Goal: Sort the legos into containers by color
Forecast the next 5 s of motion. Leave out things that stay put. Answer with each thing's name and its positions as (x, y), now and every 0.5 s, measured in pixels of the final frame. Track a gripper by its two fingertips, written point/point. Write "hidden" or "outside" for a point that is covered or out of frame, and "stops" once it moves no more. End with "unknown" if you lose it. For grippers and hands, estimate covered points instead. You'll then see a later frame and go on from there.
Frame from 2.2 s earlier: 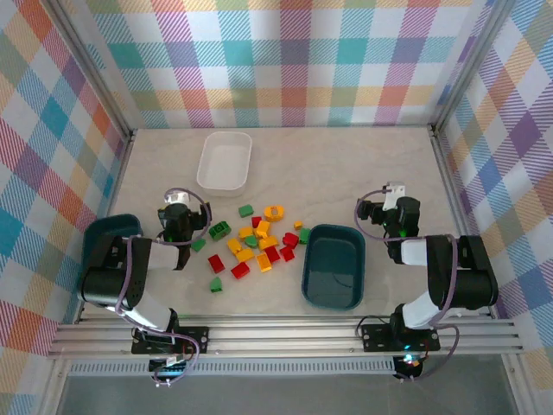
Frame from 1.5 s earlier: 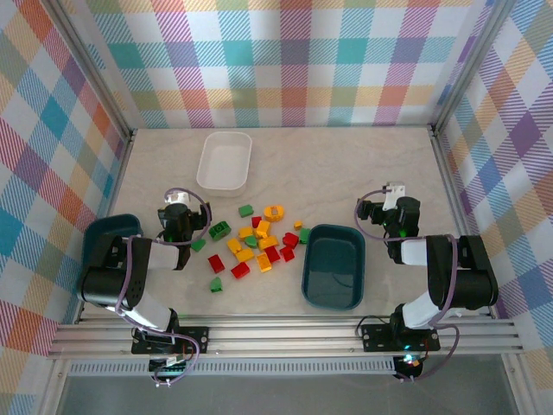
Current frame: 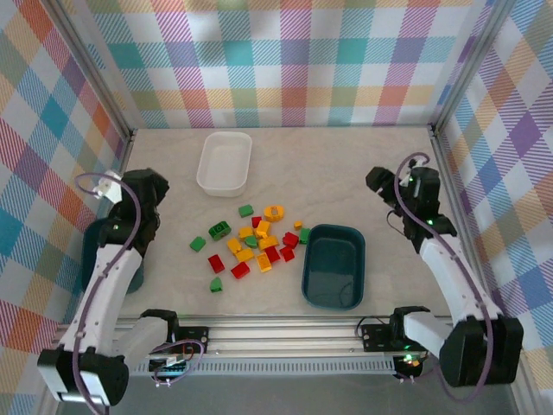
dark teal bin: (112, 254) (117, 256) (122, 257) (127, 247) (186, 197) (250, 160) (276, 157) (277, 166) (280, 169) stops
dark teal bin: (334, 266) (334, 266) (334, 266) (333, 267) (333, 267) (332, 264) (332, 261) (334, 259) (337, 235) (339, 186) (337, 176)
robot's left gripper: (126, 206)/(148, 178) (131, 251)/(150, 230) (139, 249)/(148, 240) (148, 231)/(149, 231) (193, 181)/(194, 180) (288, 156)/(289, 156) (299, 153)/(300, 153) (297, 163)/(305, 164) (295, 146)/(317, 146) (233, 144)/(256, 138) (245, 164)/(269, 156)
robot's right gripper: (372, 173)/(390, 185) (356, 201)/(375, 215) (348, 208)/(366, 221) (342, 229)/(362, 240) (351, 244)/(366, 251) (358, 247)/(360, 247) (361, 247)/(362, 248) (364, 248)/(366, 249) (369, 223)/(370, 223) (369, 162)/(370, 162) (353, 165)/(354, 166)

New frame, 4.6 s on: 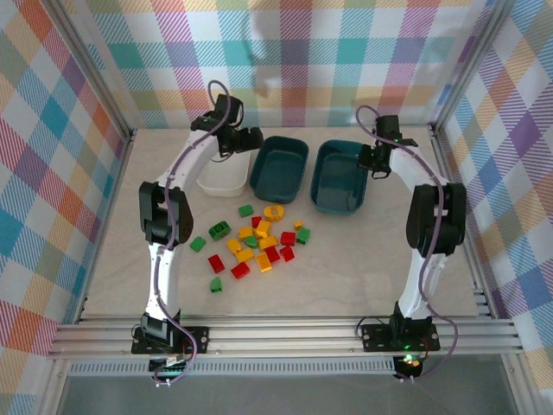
robot's left gripper: (235, 149)/(258, 143) (247, 168)/(271, 160) (256, 177)/(278, 167) (250, 159)/(274, 148) (209, 233)/(230, 215) (198, 268)/(210, 247) (203, 258)/(221, 239) (204, 259)/(223, 240) (205, 260)/(224, 242) (205, 260)/(225, 242) (219, 251)/(239, 233)
robot's right gripper: (365, 162)/(366, 163) (351, 162)/(354, 163) (346, 154)/(357, 158) (353, 147)/(370, 153) (303, 219)/(320, 216) (304, 249)/(322, 243) (300, 244)/(317, 238) (300, 243)/(314, 236) (300, 236)/(310, 231) (299, 218)/(309, 213) (328, 169)/(338, 169)

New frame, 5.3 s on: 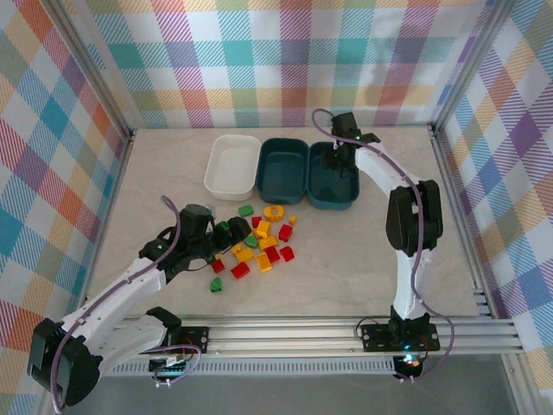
red brick: (287, 253) (287, 253) (287, 253) hidden hidden hidden hidden hidden hidden (280, 182) (280, 182)
robot's left gripper: (227, 246)/(248, 230) (227, 242)/(249, 226) (220, 261)/(242, 245) (219, 261)/(241, 244) (219, 262)/(241, 245) (219, 263)/(241, 247) (227, 259)/(249, 242) (218, 253)/(243, 237) (215, 258)/(240, 243) (203, 261)/(228, 244) (201, 265)/(226, 248)
robot's right gripper: (328, 162)/(342, 162) (326, 175)/(344, 176) (285, 255)/(301, 248) (283, 261)/(298, 254) (288, 257)/(298, 252) (286, 251)/(294, 247) (286, 197)/(294, 195) (280, 173)/(293, 170) (278, 200)/(291, 195) (259, 269)/(272, 261) (258, 271)/(271, 264)

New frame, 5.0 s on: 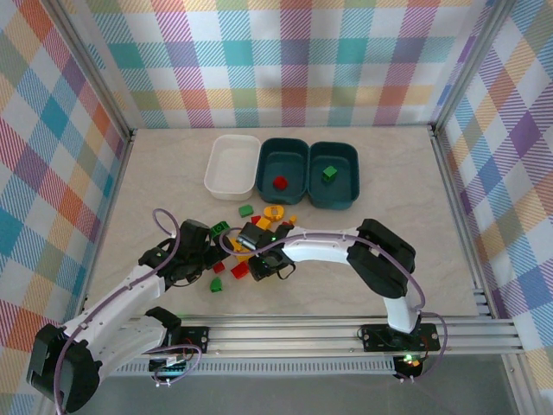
robot's left gripper: (201, 265)/(226, 248) (200, 266)/(224, 249) (201, 275)/(223, 255) (200, 278)/(221, 258) (199, 281)/(221, 261) (198, 280)/(221, 260) (188, 273)/(210, 251) (176, 270)/(193, 243) (172, 256)/(187, 229) (176, 259)/(191, 232) (193, 265)/(208, 239)
robot's right gripper: (258, 271)/(271, 264) (265, 271)/(272, 267) (257, 254)/(265, 249) (253, 213)/(261, 210) (239, 180)/(247, 178) (231, 175)/(245, 170) (247, 217)/(262, 213) (213, 282)/(232, 270) (208, 290)/(225, 278) (221, 286)/(230, 279) (258, 207)/(268, 203)

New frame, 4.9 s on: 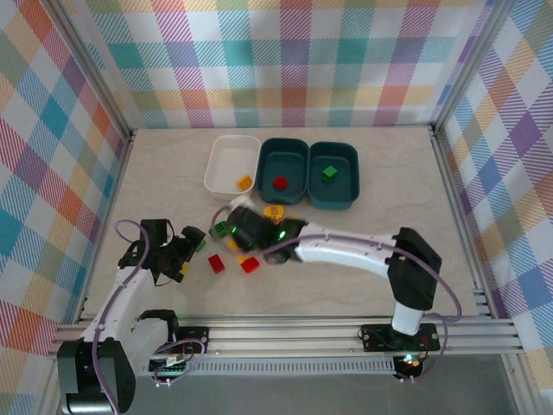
red brick: hidden (269, 250) (269, 250) (269, 250) hidden hidden hidden (289, 188) stops
robot's left gripper: (188, 265)/(202, 239) (214, 266)/(236, 247) (219, 257)/(244, 240) (194, 265)/(217, 245) (194, 275)/(216, 254) (195, 275)/(217, 254) (205, 255)/(229, 236) (206, 246)/(232, 228) (229, 235)/(253, 225) (253, 218)/(275, 221) (256, 222)/(272, 225)
robot's right gripper: (238, 231)/(248, 225) (320, 175)/(330, 175) (323, 178)/(341, 178) (264, 240)/(279, 233) (263, 252)/(278, 245) (271, 253)/(279, 248) (294, 173)/(303, 172) (279, 177)/(294, 174) (289, 188)/(306, 185) (322, 203)/(339, 205) (322, 201)/(338, 204)

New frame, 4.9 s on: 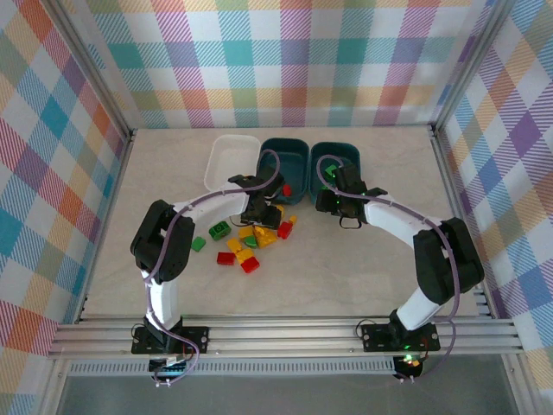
red brick: (284, 230) (284, 230) (284, 230) (284, 230) (284, 230) (284, 230) (284, 230) (284, 230) (283, 235) (278, 218) (273, 200)
large green rounded brick: (219, 230) (219, 230) (219, 230) (219, 230) (219, 230) (219, 230) (219, 230) hidden (190, 207) stops
robot's left gripper: (255, 221)/(272, 225) (258, 227)/(269, 229) (256, 222)/(264, 224) (235, 177)/(245, 177) (235, 176)/(244, 175) (227, 171)/(247, 169) (200, 234)/(223, 224) (190, 243)/(214, 229) (173, 243)/(199, 224) (180, 250)/(205, 232) (182, 261)/(204, 240)
robot's right gripper: (322, 202)/(339, 205) (322, 198)/(339, 201) (322, 196)/(339, 199) (322, 195)/(339, 199) (325, 193)/(343, 196) (325, 193)/(344, 197) (295, 215)/(315, 216) (278, 222)/(298, 224) (279, 227)/(288, 227) (280, 229)/(288, 229) (271, 173)/(280, 172)

